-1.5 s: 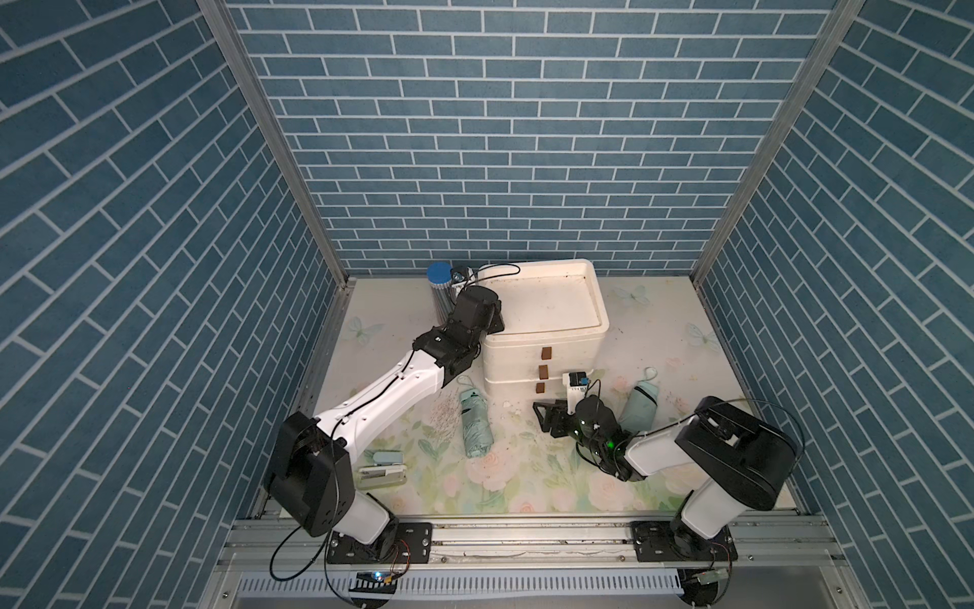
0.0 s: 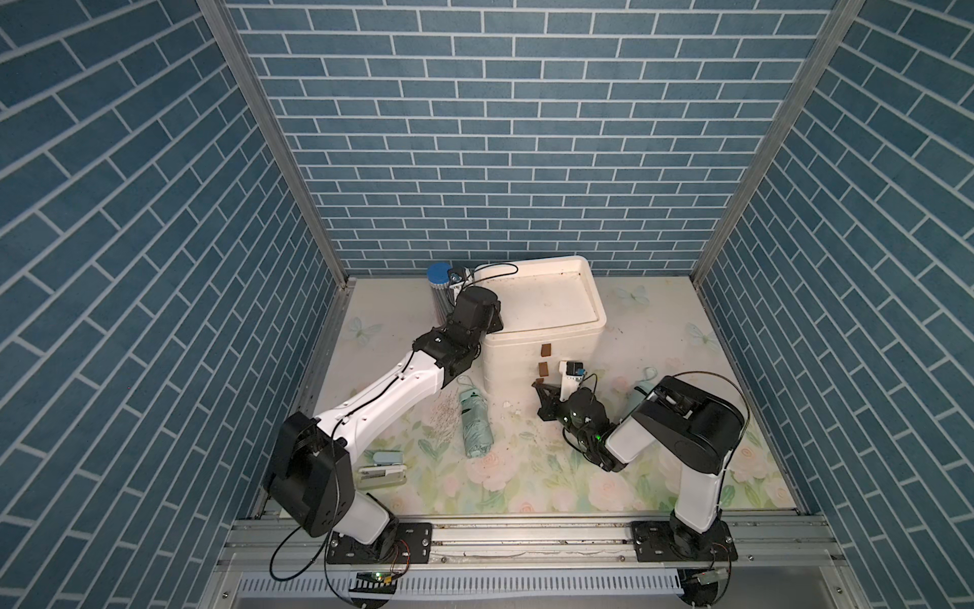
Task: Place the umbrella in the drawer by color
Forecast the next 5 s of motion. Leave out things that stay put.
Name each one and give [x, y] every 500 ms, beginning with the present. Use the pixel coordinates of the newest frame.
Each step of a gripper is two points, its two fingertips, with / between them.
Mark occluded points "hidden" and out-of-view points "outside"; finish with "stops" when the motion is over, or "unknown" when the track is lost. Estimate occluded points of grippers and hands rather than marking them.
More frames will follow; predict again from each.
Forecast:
white drawer with brown handle: [537, 376] [539, 386] [542, 396] [544, 404] stops
mint green folded umbrella: [639, 408] [639, 408] [639, 408] [639, 408] [639, 408] [639, 408] [639, 408] [639, 408] [637, 407] [633, 405] [638, 378]
robot's left gripper: [481, 307]/[489, 305] [481, 307]/[489, 304] [481, 308]/[490, 305] [481, 307]/[490, 305] [488, 309]/[496, 307] [487, 312]/[495, 309] [484, 311]/[498, 306] [484, 315]/[503, 309] [452, 313]/[473, 310] [473, 324]/[483, 323] [478, 325]/[497, 326]
robot's right gripper: [538, 385]/[539, 385] [544, 394]/[544, 394] [550, 421]/[550, 421] [549, 441]/[550, 441] [551, 455]/[552, 455] [548, 455]/[548, 454] [545, 459]/[556, 454] [608, 376]/[642, 387] [636, 397]/[661, 414] [631, 399]/[642, 405] [644, 383]/[650, 386]

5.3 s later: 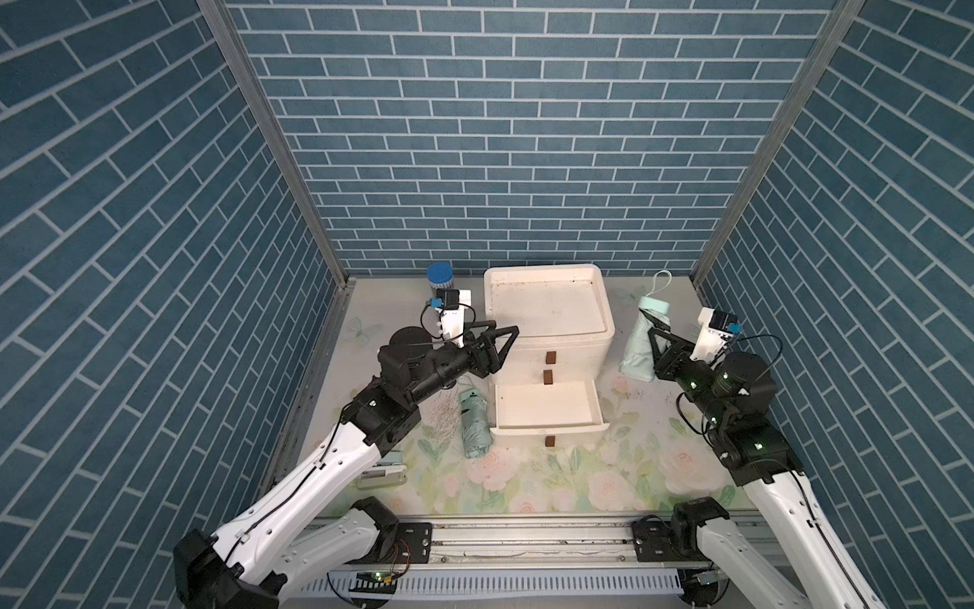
mint green folded umbrella: [645, 338] [582, 341] [546, 341] [545, 359] [548, 368] [548, 375] [548, 379] [552, 387] [563, 398] [573, 406] [575, 405]
robot's left gripper: [497, 324]/[518, 330] [533, 342]/[551, 355] [540, 345]/[546, 350] [537, 364]/[546, 372] [535, 365]/[544, 373] [538, 371]/[546, 379] [537, 375]/[545, 383] [543, 376]/[551, 386] [562, 402]/[565, 412] [559, 408]/[562, 418] [554, 400]/[562, 418]
robot's right gripper: [649, 331]/[654, 332] [560, 336]/[563, 334] [549, 334]/[552, 332] [562, 308]/[587, 308] [556, 329]/[580, 332] [553, 336]/[579, 341] [550, 345]/[573, 350] [560, 357]/[585, 358] [567, 389]/[583, 368] [571, 388]/[577, 374] [570, 389]/[573, 381]

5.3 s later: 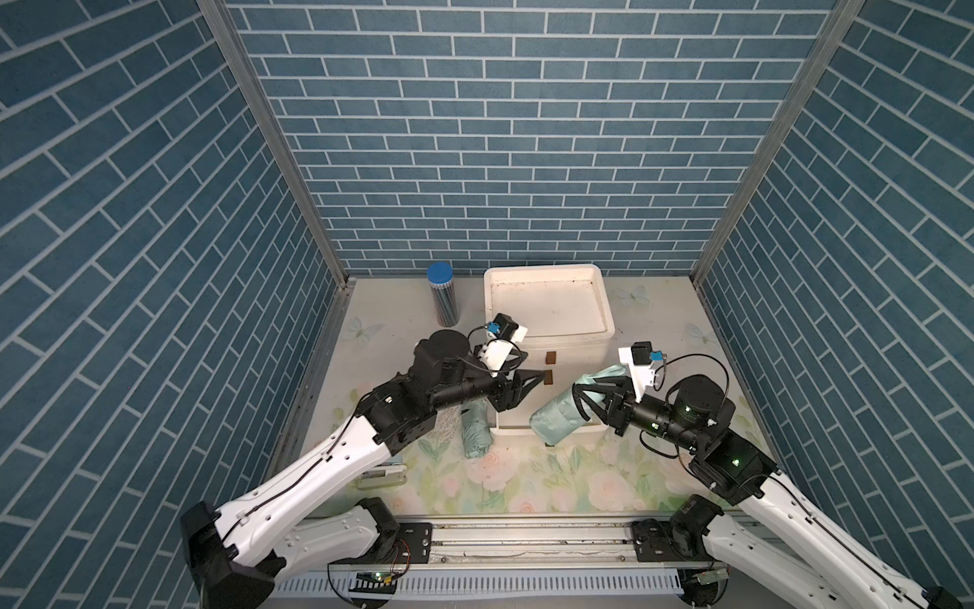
mint green folded umbrella: [575, 405] [575, 408] [571, 407] [560, 410] [552, 413] stops
mint green folded umbrella: [475, 422] [475, 422] [475, 422] [475, 422] [475, 422] [476, 422] [472, 413] [460, 387] [480, 378] [532, 391] [544, 397]
robot's left gripper: [529, 357]/[545, 375] [445, 342]/[474, 340] [440, 388]/[468, 380] [447, 416]/[474, 407] [458, 425]/[477, 419] [469, 424]/[479, 421] [471, 421]/[475, 420] [446, 405]/[449, 404] [473, 377]/[477, 378] [522, 404]/[525, 407] [530, 410]/[533, 414]
robot's right gripper: [577, 386]/[582, 381] [580, 392]/[586, 391] [576, 393]/[582, 393] [564, 396]/[575, 400] [571, 400]/[591, 406] [567, 403]/[585, 406] [563, 405]/[581, 407] [543, 394]/[564, 394] [544, 376]/[563, 374] [550, 375]/[569, 371] [554, 381]/[566, 378]

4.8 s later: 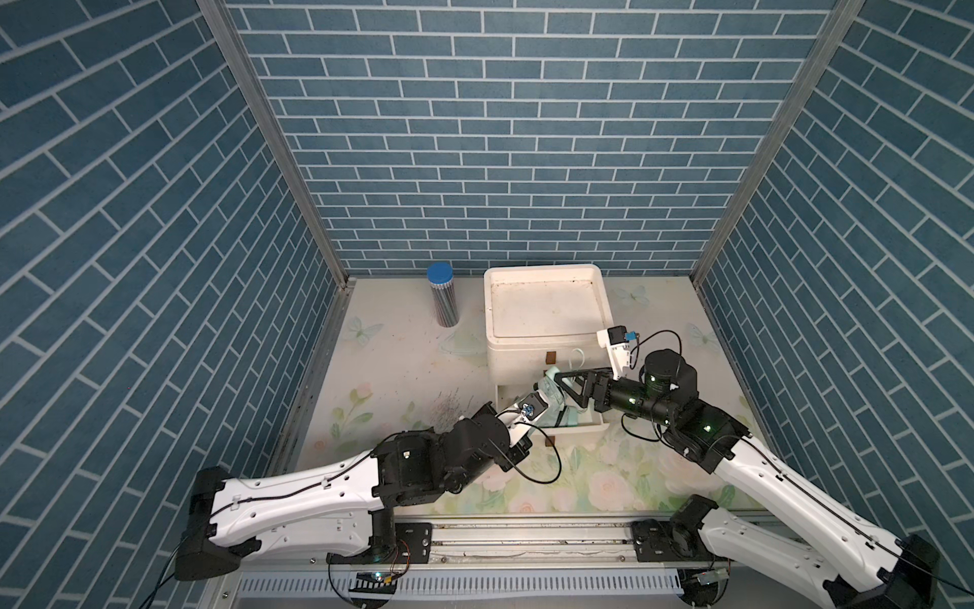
mint green folded umbrella: [543, 397] [545, 397] [551, 402] [556, 406] [560, 403] [565, 397] [560, 399] [551, 403] stops
robot's left gripper: [530, 410]/[533, 414] [532, 412]/[534, 415] [517, 380]/[541, 402] [472, 349]/[499, 354] [467, 349]/[492, 351] [466, 353]/[492, 355] [468, 357]/[495, 359] [470, 358]/[497, 361] stops
robot's right gripper: [555, 378]/[570, 375] [553, 383]/[559, 381] [561, 385]/[566, 384] [576, 395]/[581, 395] [582, 396]/[588, 397] [583, 389]/[590, 389] [575, 391]/[582, 392] [567, 392]/[572, 397] [562, 393]/[582, 403] [555, 395]/[573, 397] [547, 399]/[560, 399]

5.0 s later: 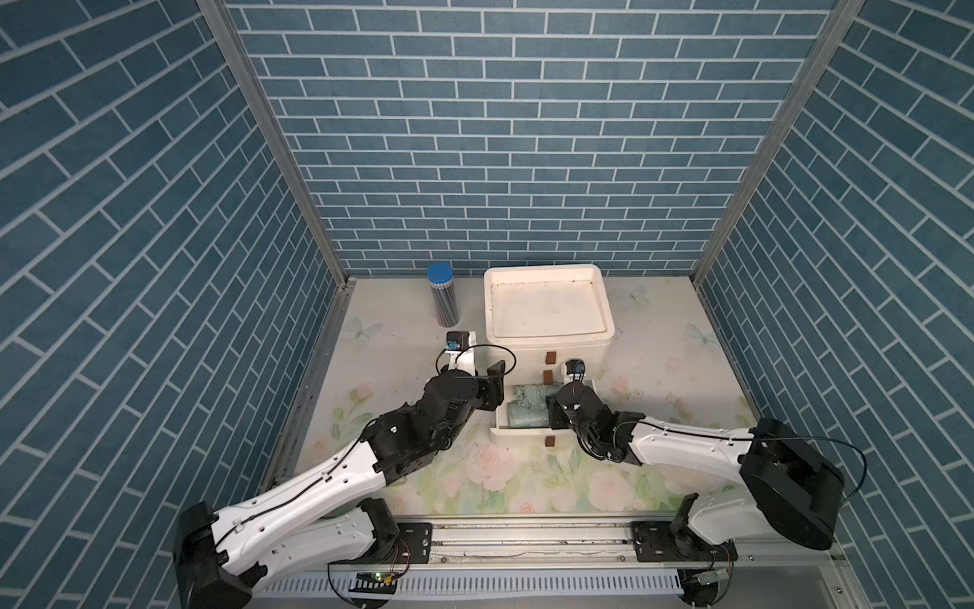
white drawer with brown handle: [548, 410] [548, 410] [548, 410] [548, 410] [548, 410] [548, 409] [547, 406] [546, 399] [544, 390] [543, 382] [543, 381]
robot's left gripper: [475, 361]/[504, 363] [481, 355]/[511, 357] [465, 319]/[496, 314] [476, 323]/[500, 321] [477, 324]/[501, 322] [484, 319]/[501, 317] stops
robot's right gripper: [547, 399]/[560, 399] [541, 402]/[562, 400] [546, 394]/[555, 393] [537, 398]/[544, 397] [536, 411]/[554, 406] [531, 447]/[552, 440] [538, 440]/[560, 437] [540, 426]/[559, 422] [544, 405]/[560, 402] [546, 394]/[563, 391] [542, 393]/[564, 389]

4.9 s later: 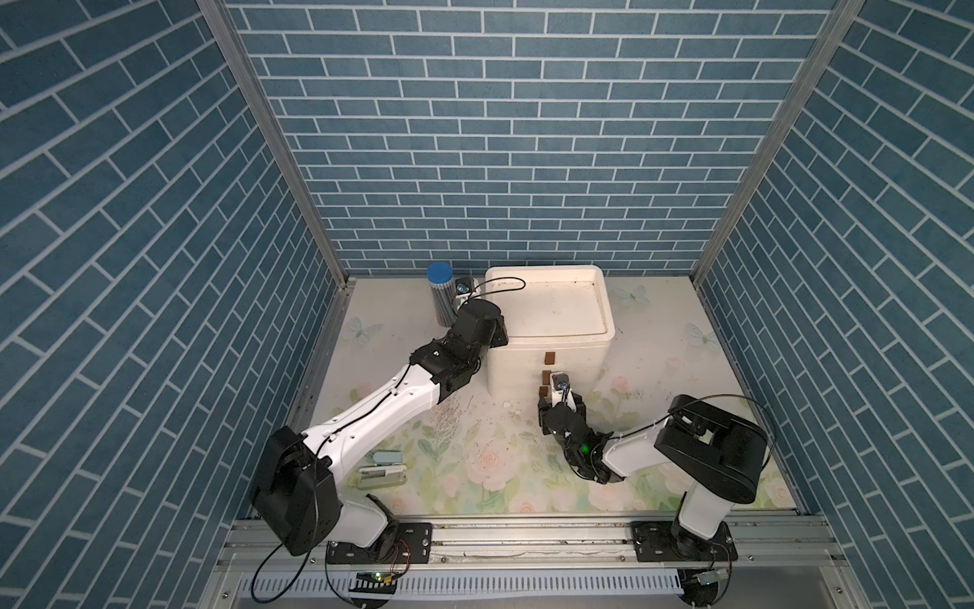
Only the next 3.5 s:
robot's left gripper: [488, 318]/[497, 316] [486, 324]/[508, 321] [431, 296]/[475, 286] [367, 335]/[408, 316] [351, 373]/[387, 357] [359, 362]/[396, 348] [365, 366]/[403, 356] [366, 362]/[404, 353]
robot's right gripper: [541, 395]/[564, 391] [557, 392]/[589, 386] [651, 369]/[696, 381] [685, 364]/[730, 387] [671, 374]/[712, 390] [652, 356]/[692, 362] stops

